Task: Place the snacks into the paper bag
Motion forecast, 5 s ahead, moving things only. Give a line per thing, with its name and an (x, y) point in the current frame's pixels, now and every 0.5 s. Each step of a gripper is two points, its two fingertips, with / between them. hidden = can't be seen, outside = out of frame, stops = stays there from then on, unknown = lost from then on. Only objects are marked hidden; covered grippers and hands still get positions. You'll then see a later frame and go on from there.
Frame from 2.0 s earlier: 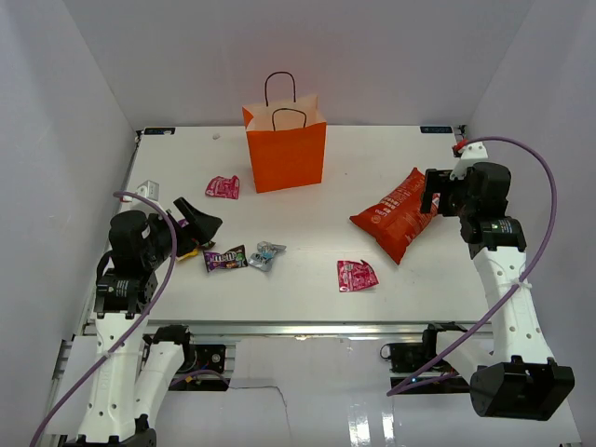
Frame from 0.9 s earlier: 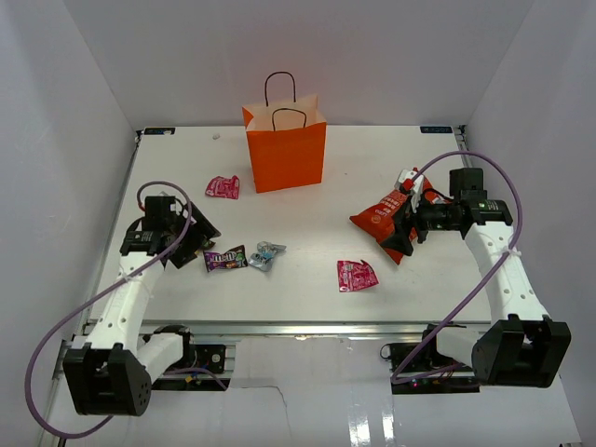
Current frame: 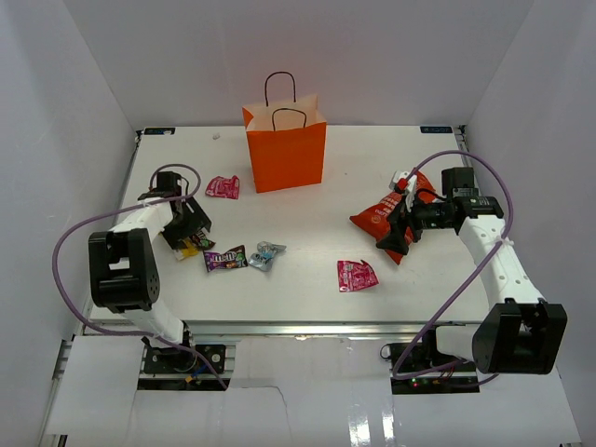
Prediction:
dark purple candy packet: (195, 234) (197, 232) (197, 231) (198, 230) (200, 224) (227, 163) (254, 102) (271, 90) hidden hidden hidden
robot's left gripper: (186, 245)/(207, 230) (188, 239)/(206, 227) (190, 232)/(208, 221) (192, 237)/(208, 227) (200, 233)/(204, 230) (205, 175)/(209, 173) (234, 77)/(239, 76) (263, 95)/(271, 95) (250, 101)/(279, 104) (207, 198)/(237, 195) (215, 257)/(237, 243)
robot's right gripper: (376, 244)/(386, 220) (375, 244)/(385, 221) (375, 244)/(385, 221) (375, 243)/(385, 220) (375, 243)/(385, 220) (375, 243)/(384, 220) (374, 242)/(383, 220) (374, 243)/(383, 219) (367, 259)/(365, 229) (354, 283)/(338, 253) (353, 277)/(354, 250)

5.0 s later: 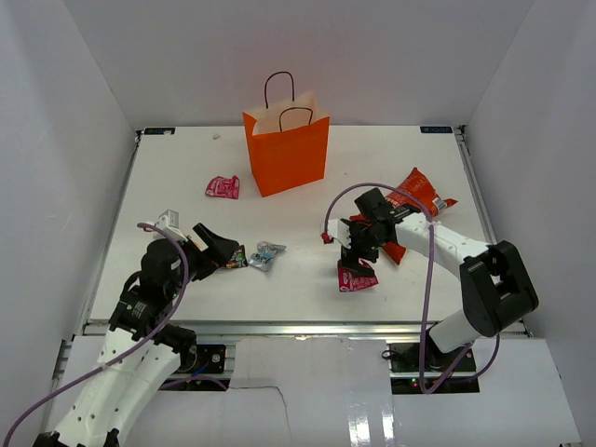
pink snack packet: (357, 276) (357, 273) (335, 228) (304, 129) (295, 79) (298, 90) hidden hidden hidden hidden hidden
purple and brown M&M's packet: (225, 259) (225, 259) (225, 259) (225, 259) (225, 259) (225, 259) (225, 259) (225, 259) (225, 259) (225, 260) (224, 232)
robot's left gripper: (214, 256)/(236, 242) (218, 261)/(238, 245) (218, 264)/(236, 248) (221, 266)/(238, 248) (222, 267)/(239, 248) (222, 269)/(238, 249) (223, 269)/(239, 250) (224, 277)/(235, 249) (218, 274)/(224, 247) (214, 266)/(216, 252) (213, 229)/(215, 225)
robot's right gripper: (353, 276)/(353, 248) (356, 278)/(357, 263) (339, 245)/(339, 240) (298, 115)/(300, 109) (300, 74)/(303, 69) (301, 91)/(304, 87) (298, 103)/(309, 87) (355, 114)/(372, 97) (362, 234)/(371, 214) stops

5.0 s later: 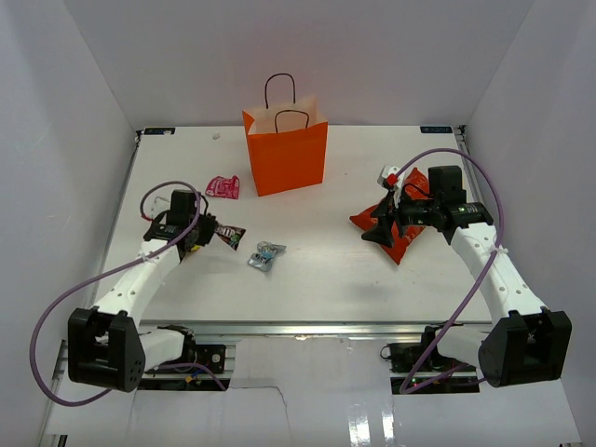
purple and brown M&M's packet: (224, 233) (223, 123) (254, 89) (265, 116) hidden hidden hidden hidden hidden hidden hidden
silver and blue snack packet: (265, 255) (265, 255) (265, 255) (265, 255) (265, 255) (265, 255) (265, 255) (265, 255) (266, 247) (281, 166) (299, 63)
robot's left gripper: (213, 229)/(215, 225) (208, 114)/(210, 110) (244, 79)/(246, 76) (254, 104)/(264, 93) (252, 88)/(273, 72) (195, 205)/(220, 190) (188, 270)/(206, 250) (188, 280)/(204, 257) (190, 281)/(205, 258) (193, 284)/(207, 261) (195, 283)/(209, 260)
robot's right gripper: (361, 235)/(370, 215) (361, 234)/(369, 214) (361, 238)/(369, 218) (361, 240)/(369, 219) (357, 255)/(357, 230) (315, 262)/(298, 238) (281, 267)/(265, 247) (273, 262)/(267, 252) (270, 254)/(270, 254) (294, 131)/(294, 131) (300, 72)/(300, 72)

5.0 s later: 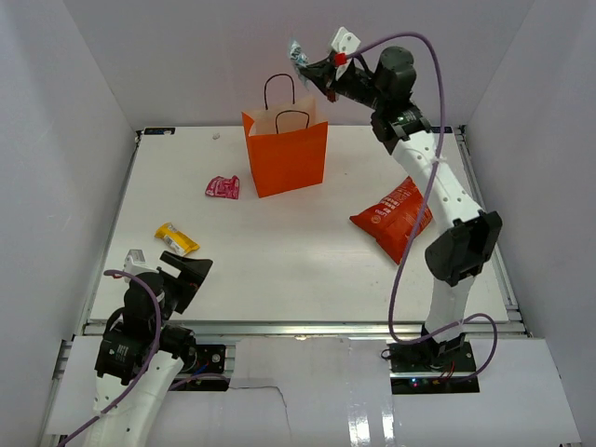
silver and blue snack packet: (299, 62) (294, 124) hidden hidden hidden hidden hidden hidden hidden hidden hidden
yellow snack packet: (177, 239) (177, 239) (177, 239) (177, 239) (177, 239) (178, 238) (193, 175) (244, 112) hidden hidden hidden
robot's left gripper: (195, 283)/(209, 260) (195, 284)/(210, 260) (198, 278)/(211, 250) (181, 245)/(198, 219) (161, 252)/(182, 233) (174, 245)/(185, 236) (193, 193)/(197, 190) (252, 88)/(257, 87) (272, 96)/(283, 96) (251, 89)/(276, 86) (196, 159)/(215, 140)
robot's right gripper: (302, 68)/(302, 68) (297, 104)/(300, 99) (327, 100)/(339, 87) (363, 190)/(374, 173) (364, 229)/(373, 212) stops

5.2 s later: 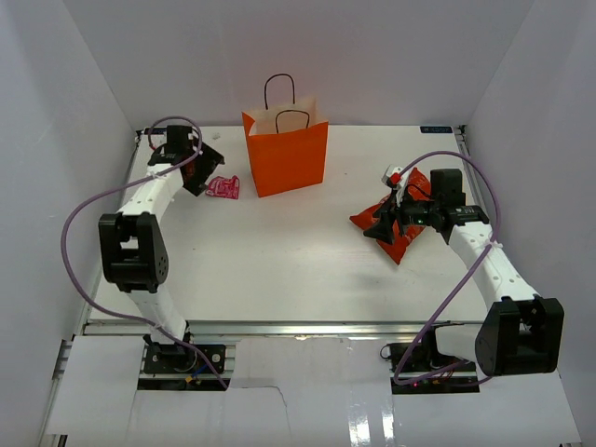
pink snack packet: (223, 187) (223, 187) (223, 189) (215, 156) (232, 108) (271, 97) (283, 117) hidden hidden hidden hidden
robot's left gripper: (206, 185)/(220, 162) (219, 200)/(223, 177) (220, 195)/(222, 183) (211, 184)/(213, 179) (227, 101)/(232, 99) (271, 89)/(276, 88) (266, 95)/(287, 93) (209, 160)/(239, 162) (209, 226)/(234, 222) (210, 231)/(234, 225) (213, 233)/(237, 227)
robot's right gripper: (364, 232)/(372, 215) (364, 232)/(373, 215) (365, 231)/(374, 215) (365, 231)/(374, 215) (365, 225)/(375, 208) (366, 224)/(376, 206) (371, 213)/(386, 201) (412, 194)/(438, 205) (422, 200)/(443, 217) (418, 199)/(431, 211) (421, 195)/(422, 196)

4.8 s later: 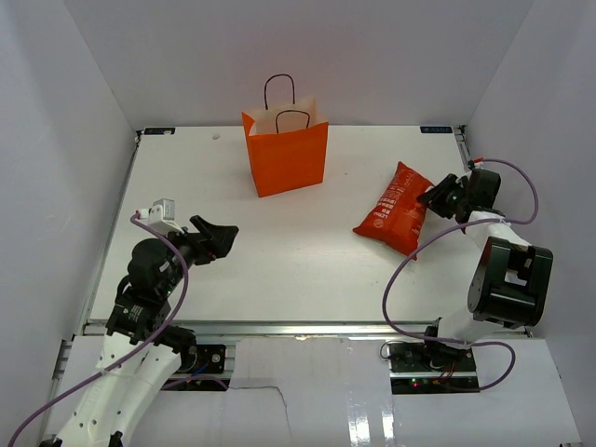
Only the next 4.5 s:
large red chip bag: (399, 210) (401, 197) (370, 108) (338, 29) (294, 46) (278, 70) (271, 88) (280, 137) stops
robot's right gripper: (420, 198)/(424, 201) (416, 186)/(416, 186) (406, 113)/(406, 113) (347, 24)/(347, 24) (305, 44)/(306, 44) (290, 67)/(290, 66) (277, 79)/(281, 77) (292, 77)/(320, 63) (396, 178)/(425, 169) (415, 211)/(448, 206)

